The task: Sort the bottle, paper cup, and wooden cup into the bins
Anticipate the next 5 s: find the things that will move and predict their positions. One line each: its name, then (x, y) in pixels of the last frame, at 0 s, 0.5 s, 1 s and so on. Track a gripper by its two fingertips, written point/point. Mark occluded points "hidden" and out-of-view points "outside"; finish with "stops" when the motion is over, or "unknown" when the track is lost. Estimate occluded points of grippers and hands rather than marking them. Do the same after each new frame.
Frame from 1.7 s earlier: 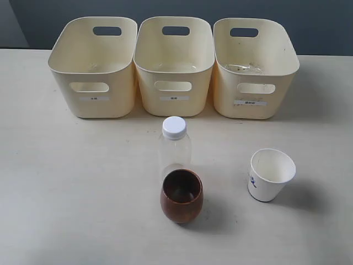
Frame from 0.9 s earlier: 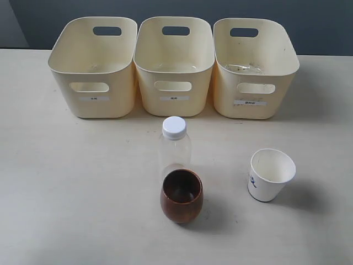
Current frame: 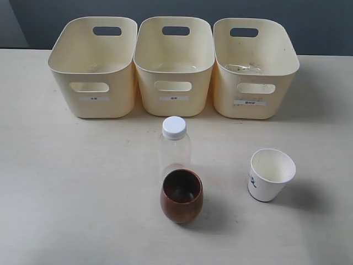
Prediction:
robot's right gripper: outside outside outside outside (208, 81)/(208, 81) (182, 104)/(182, 104) (154, 126)/(185, 92) (155, 135)/(183, 105) (155, 142)/(182, 113) (155, 142)/(181, 114) (160, 139)/(180, 117)

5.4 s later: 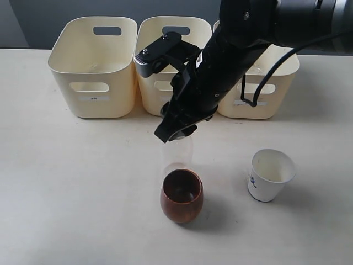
clear plastic bottle with white cap: (177, 149) (172, 132) (203, 53) (237, 30) (251, 43) (245, 61) (244, 66) (244, 66) (247, 62) (254, 56) (255, 55)
robot's right gripper: (166, 137)/(180, 120) (161, 116)/(176, 99) (194, 23)/(218, 4) outside (246, 22)/(267, 14) (239, 47)/(256, 39) (237, 51)/(254, 44) (236, 52)/(254, 44) (231, 50)/(258, 39) (231, 49)/(258, 39) (257, 9)/outside

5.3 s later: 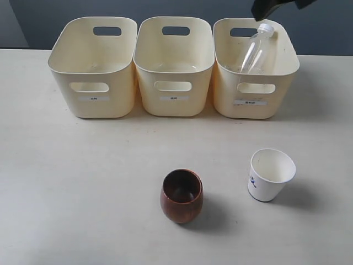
white paper cup: (271, 175) (271, 175) (271, 175) (271, 175) (270, 173) (268, 174) (258, 139) (234, 56) (201, 32) (187, 37) (182, 61)
robot's right gripper: (251, 14)/(290, 2) (216, 118)/(251, 95) (246, 180)/(277, 153) (239, 181)/(269, 156) (232, 186)/(259, 163) (241, 188)/(253, 177) (251, 159)/(252, 158) (223, 42)/(224, 41) (189, 36)/(190, 35) (180, 44)/(180, 43) (181, 68)/(181, 68)

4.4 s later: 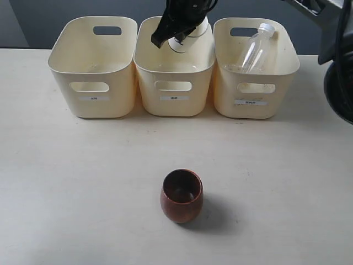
white paper cup: (188, 32) (184, 59) (177, 70) (171, 73) stops
robot's right gripper: (180, 38)/(181, 38) (182, 65)/(182, 64) (174, 72)/(177, 67) (172, 73)/(177, 66) (173, 56)/(179, 49) (156, 22)/(164, 15) (143, 106)/(150, 96) (171, 157)/(178, 143) (175, 176)/(185, 154) (182, 186)/(192, 164) (188, 180)/(189, 177)

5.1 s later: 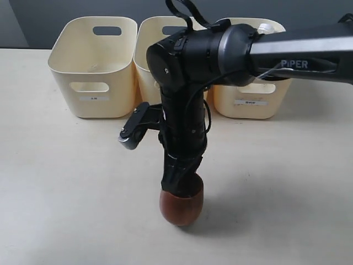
brown wooden cup: (181, 198) (127, 115) (76, 36) (95, 41) (104, 51) (105, 57) (106, 63) (104, 64) (105, 63) (109, 63) (117, 63)
robot's right gripper: (188, 179)/(189, 176) (136, 97)/(138, 94) (91, 19)/(93, 16) (108, 28)/(110, 25) (115, 39)/(117, 37) (116, 54)/(118, 52) (116, 54)/(118, 52) (113, 56)/(116, 52) (109, 59)/(118, 49) (106, 56)/(115, 46) (110, 26)/(110, 26)

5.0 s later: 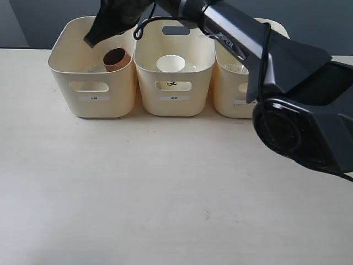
robot's right gripper: (110, 25)/(110, 25) (88, 11)/(88, 11) outside outside stops

